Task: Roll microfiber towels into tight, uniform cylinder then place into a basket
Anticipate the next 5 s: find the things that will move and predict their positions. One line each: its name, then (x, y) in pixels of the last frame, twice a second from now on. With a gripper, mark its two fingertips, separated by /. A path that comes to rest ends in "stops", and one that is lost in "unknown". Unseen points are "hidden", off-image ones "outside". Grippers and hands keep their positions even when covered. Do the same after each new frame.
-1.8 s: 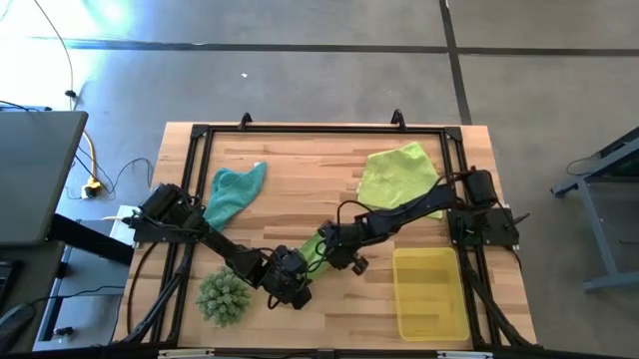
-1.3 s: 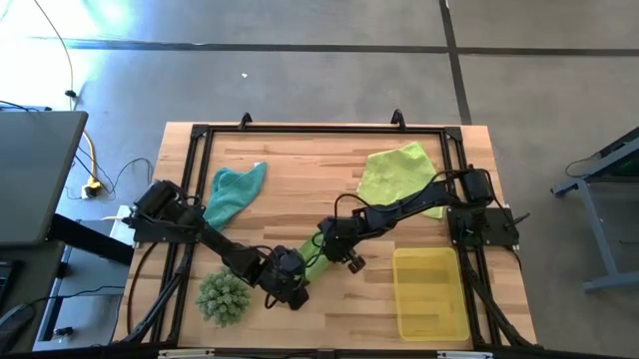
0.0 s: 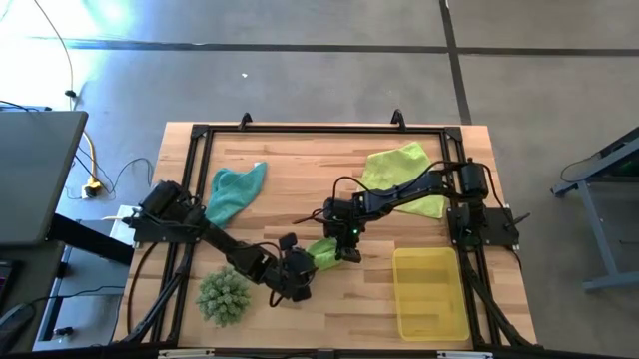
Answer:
green microfiber towel: (318, 257) (318, 256) (321, 255) (321, 254) (321, 255) (321, 256) (322, 257) (324, 255) (325, 251) (327, 246) (329, 244)
robot's right gripper: (338, 258)/(337, 257) (335, 253)/(333, 249) (357, 262)/(350, 256) (342, 255)/(337, 247) (345, 259)/(338, 250) (342, 253)/(337, 244) (342, 250)/(342, 249) (346, 251)/(345, 250) (343, 244)/(343, 243) (345, 243)/(343, 237) (351, 251)/(347, 243)

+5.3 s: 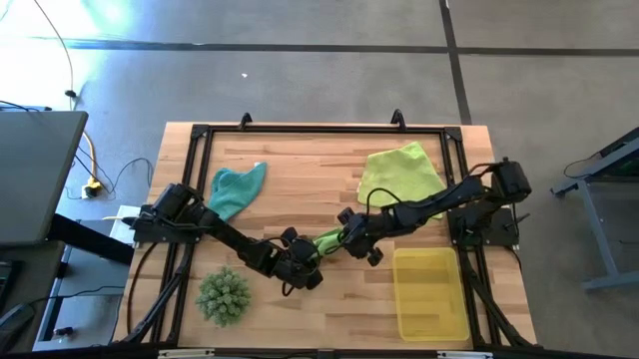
green microfiber towel: (329, 243) (327, 243) (327, 242) (328, 241) (328, 239) (329, 237) (329, 239) (329, 239) (331, 238) (341, 235) (375, 244)
robot's left gripper: (314, 252)/(319, 260) (315, 252)/(320, 260) (316, 253)/(320, 262) (322, 250)/(326, 259) (323, 240)/(327, 249) (320, 242)/(325, 250) (319, 242)/(324, 250) (319, 242)/(323, 250) (319, 244)/(323, 253) (321, 247)/(324, 256) (321, 239)/(324, 248)
robot's right gripper: (344, 247)/(339, 240) (342, 249)/(335, 239) (339, 242)/(335, 233) (339, 236)/(339, 234) (341, 237)/(341, 235) (340, 234)/(338, 227) (335, 244)/(330, 235) (332, 244)/(327, 232) (335, 241)/(333, 237) (344, 236)/(344, 235) (372, 239)/(372, 238)

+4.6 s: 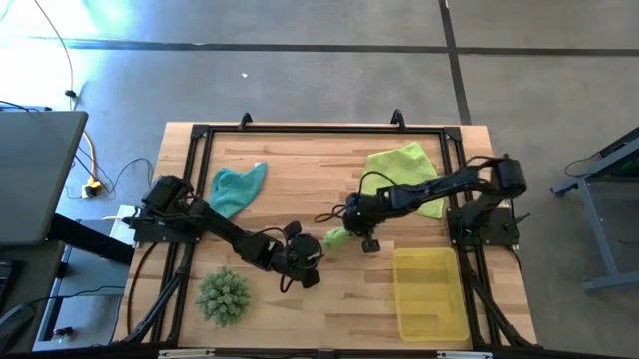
green microfiber towel: (343, 234) (383, 246) (421, 267) (428, 292) (431, 310) (432, 323) (441, 330) stops
robot's left gripper: (321, 246)/(324, 255) (321, 237)/(325, 246) (322, 235)/(325, 244) (322, 235)/(326, 244) (322, 235)/(326, 244) (322, 235)/(326, 244) (322, 235)/(326, 244) (323, 236)/(327, 244) (329, 236)/(333, 245) (333, 238)/(337, 246) (342, 221)/(346, 230)
robot's right gripper: (349, 234)/(349, 233) (380, 242)/(380, 242) (419, 267)/(419, 266) (427, 293)/(427, 292) (429, 320)/(428, 319) (432, 327)/(431, 319) (446, 341)/(443, 328) (430, 276)/(429, 265) (408, 206)/(412, 198) (390, 186)/(396, 180) (381, 198)/(386, 193)

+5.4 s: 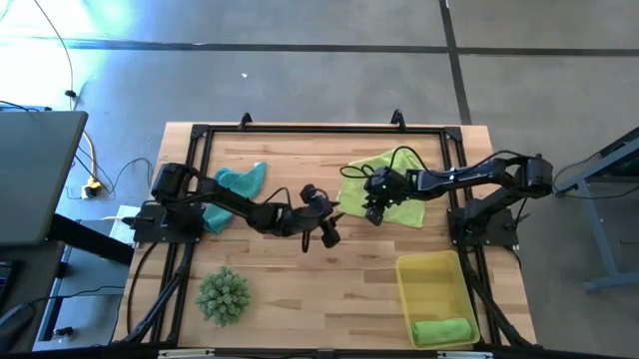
yellow-green microfiber towel: (384, 189) (384, 189) (384, 189) (382, 191) (374, 198) (362, 207) (344, 216) (334, 220) (331, 220) (328, 217) (328, 215)
robot's left gripper: (340, 204)/(345, 212) (342, 199)/(346, 207) (343, 201)/(347, 209) (340, 206)/(343, 214) (332, 222)/(335, 230) (313, 239)/(316, 247) (299, 243)/(303, 251) (279, 239)/(283, 247) (284, 247)/(287, 255) (291, 247)/(293, 257) (291, 250)/(288, 259)
robot's right gripper: (362, 206)/(365, 199) (364, 206)/(367, 199) (364, 206)/(367, 199) (364, 206)/(367, 199) (364, 206)/(367, 199) (364, 206)/(366, 199) (357, 202)/(360, 195) (355, 225)/(353, 218) (355, 249)/(352, 240) (352, 240)/(352, 232) (364, 238)/(362, 229)

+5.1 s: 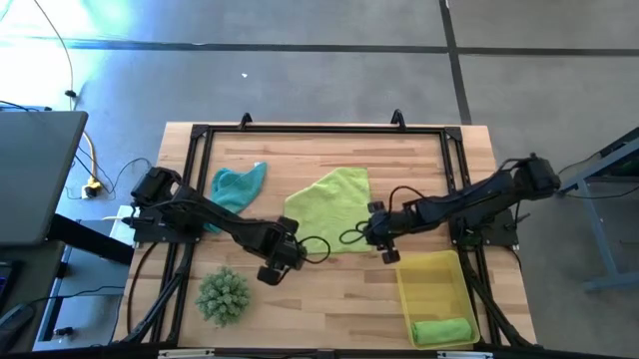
yellow-green microfiber towel: (329, 214) (329, 214) (328, 214) (328, 214) (327, 214) (327, 214) (328, 215) (331, 216) (332, 213) (332, 163) (330, 150)
robot's left gripper: (289, 249)/(286, 258) (288, 245)/(283, 253) (288, 249)/(287, 251) (287, 251)/(287, 251) (288, 250)/(288, 251) (288, 251)/(288, 251) (288, 251)/(288, 251) (291, 251)/(291, 251) (301, 222)/(301, 222) (290, 146)/(290, 146) (289, 148)/(290, 148)
robot's right gripper: (365, 242)/(363, 234) (367, 249)/(365, 241) (370, 253)/(366, 245) (370, 254)/(366, 245) (360, 253)/(357, 244) (362, 249)/(362, 241) (365, 250)/(364, 242) (367, 247)/(367, 247) (366, 222)/(366, 222) (377, 135)/(377, 135) (374, 144)/(374, 144)

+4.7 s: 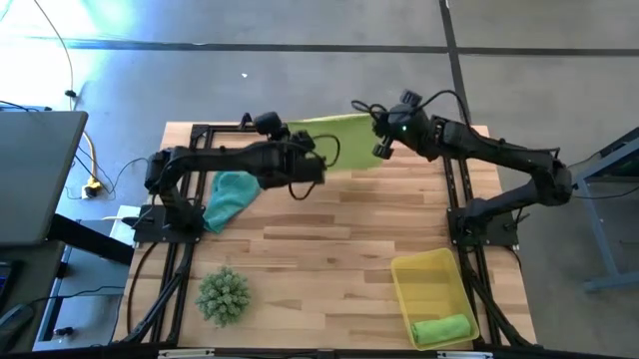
yellow-green microfiber towel: (332, 143) (328, 171) (325, 203) (326, 208) (327, 203) (327, 199) stops
robot's left gripper: (284, 124)/(284, 124) (294, 182)/(294, 182) (298, 247)/(298, 247) (299, 225)/(299, 226) (296, 206)/(297, 206) (293, 188)/(293, 189) (293, 187)/(293, 187) stops
robot's right gripper: (379, 115)/(379, 115) (371, 177)/(371, 177) (371, 236)/(371, 236) (366, 208)/(366, 208) (361, 195)/(361, 195) (359, 179)/(359, 179) (356, 177)/(356, 177) (355, 176)/(355, 176) (356, 175)/(356, 175) (357, 174)/(357, 174) (358, 173)/(363, 164)

